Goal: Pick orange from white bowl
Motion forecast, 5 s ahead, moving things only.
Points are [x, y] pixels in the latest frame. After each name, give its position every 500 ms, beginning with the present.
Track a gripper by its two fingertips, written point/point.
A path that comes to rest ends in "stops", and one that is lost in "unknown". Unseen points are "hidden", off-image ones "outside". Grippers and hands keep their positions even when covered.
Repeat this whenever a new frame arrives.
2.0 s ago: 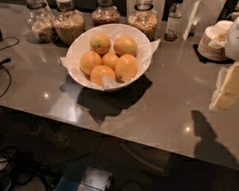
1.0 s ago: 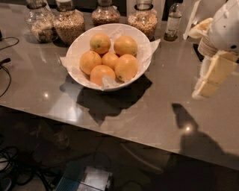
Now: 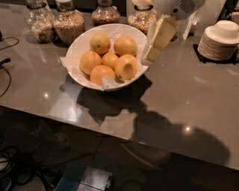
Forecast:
robot gripper: [145, 63]/[133, 1] [139, 62]/[128, 1] [117, 58]/[103, 0] [96, 54]/[83, 1] [91, 54]/[83, 6] [95, 56]/[90, 12] [96, 60]/[92, 18] [97, 58]/[93, 22] [96, 50]/[93, 29] [96, 46]/[94, 31] [96, 48]/[93, 31]

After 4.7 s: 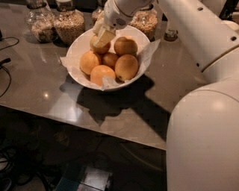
robot gripper: [96, 46]/[94, 31] [95, 50]/[92, 31] [94, 51]/[92, 32] [96, 52]/[92, 31] [101, 58]/[94, 29] [100, 58]/[95, 28] [102, 60]/[99, 30] [103, 61]/[102, 31] [102, 61]/[100, 31] [101, 60]/[97, 31] [100, 59]/[95, 31]

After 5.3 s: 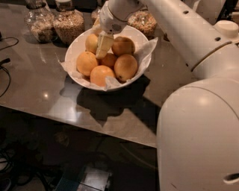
robot gripper: [99, 58]/[93, 32] [95, 54]/[88, 32] [93, 52]/[86, 31] [97, 45]/[91, 28] [111, 25]/[108, 21] [117, 24]/[115, 20] [115, 26]/[112, 22] [115, 41]/[108, 17] [115, 55]/[103, 12] [108, 52]/[99, 19] [102, 49]/[95, 26]

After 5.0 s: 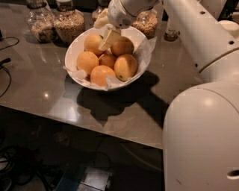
orange: [95, 44] [95, 44] [95, 44] [95, 44] [96, 44] [97, 43] [96, 43] [97, 43] [98, 43] [102, 42] [109, 39]
robot gripper: [102, 49]/[95, 26] [100, 55]/[91, 26] [99, 59]/[91, 30] [100, 59]/[91, 30] [100, 59]/[92, 31] [100, 55]/[91, 30] [99, 54]/[90, 30] [99, 54]/[91, 31] [101, 53]/[94, 31] [105, 51]/[100, 30] [112, 50]/[110, 27]

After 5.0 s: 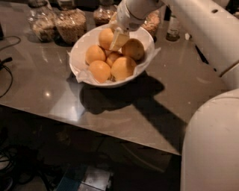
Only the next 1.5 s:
orange: [109, 39] [107, 35] [99, 32] [91, 37]
robot gripper: [112, 50]/[110, 27] [109, 48]/[107, 21] [101, 49]/[102, 16] [91, 55]/[93, 20]

